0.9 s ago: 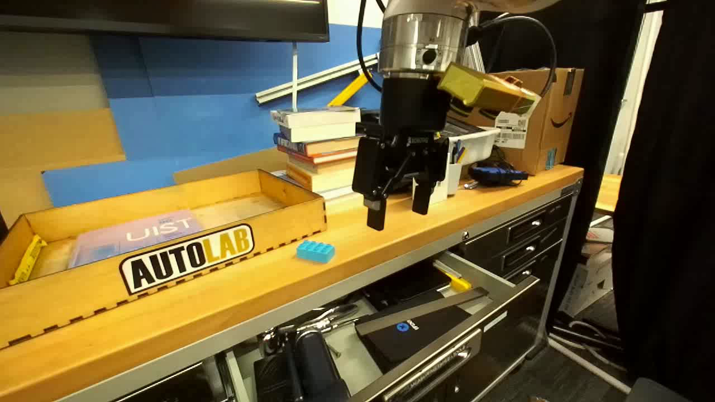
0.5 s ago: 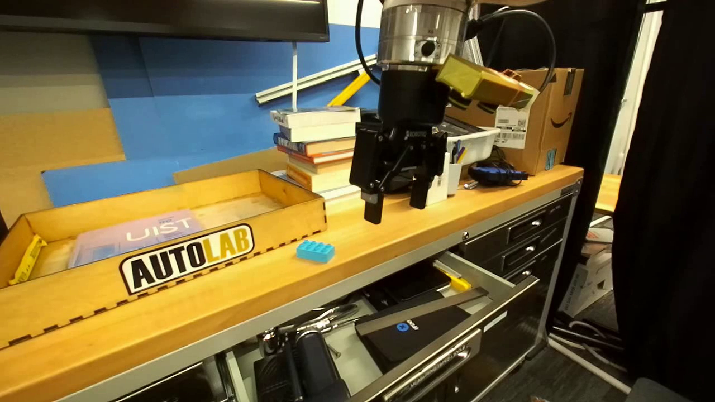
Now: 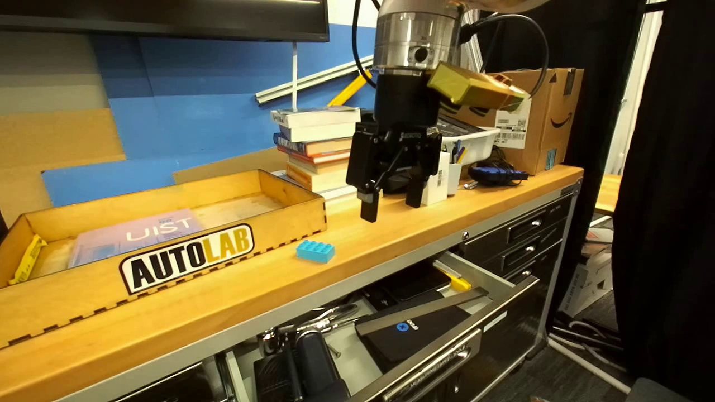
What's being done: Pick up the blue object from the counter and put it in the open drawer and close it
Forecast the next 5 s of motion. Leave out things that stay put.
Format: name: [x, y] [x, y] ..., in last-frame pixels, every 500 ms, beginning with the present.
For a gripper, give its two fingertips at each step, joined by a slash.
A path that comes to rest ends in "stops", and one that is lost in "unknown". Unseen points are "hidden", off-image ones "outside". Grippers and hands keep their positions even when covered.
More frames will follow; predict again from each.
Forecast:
blue toy brick: [315, 251] [315, 251] [315, 251] [315, 251] [317, 253] [333, 260] [365, 288] [383, 326] [383, 342] stops
gripper: [411, 206]/[371, 219] [371, 204]/[334, 219] [340, 218]/[306, 233] [329, 242]/[296, 259] [316, 248]/[298, 260] [326, 254]/[313, 262] [362, 285]/[349, 294] [384, 311]/[363, 322] [424, 303]/[384, 320] [464, 344]/[426, 367] [457, 395]/outside

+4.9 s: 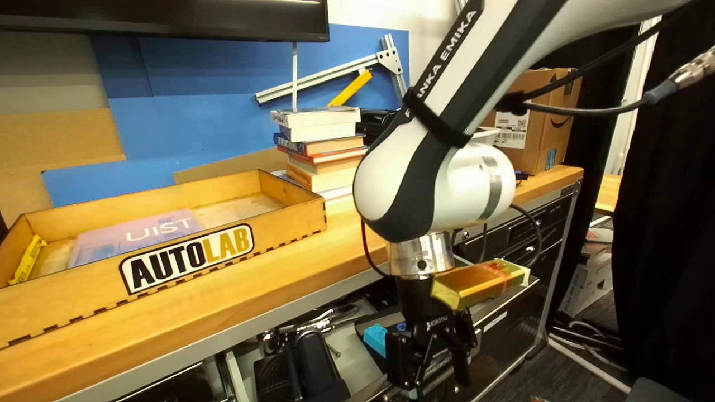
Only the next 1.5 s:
black tool drawer with metal handle: [387, 337] [367, 335] [349, 333] [345, 329]
gripper: [463, 385]/outside [427, 377]/[376, 395] [393, 328]/[348, 332] [392, 316]/[347, 322]

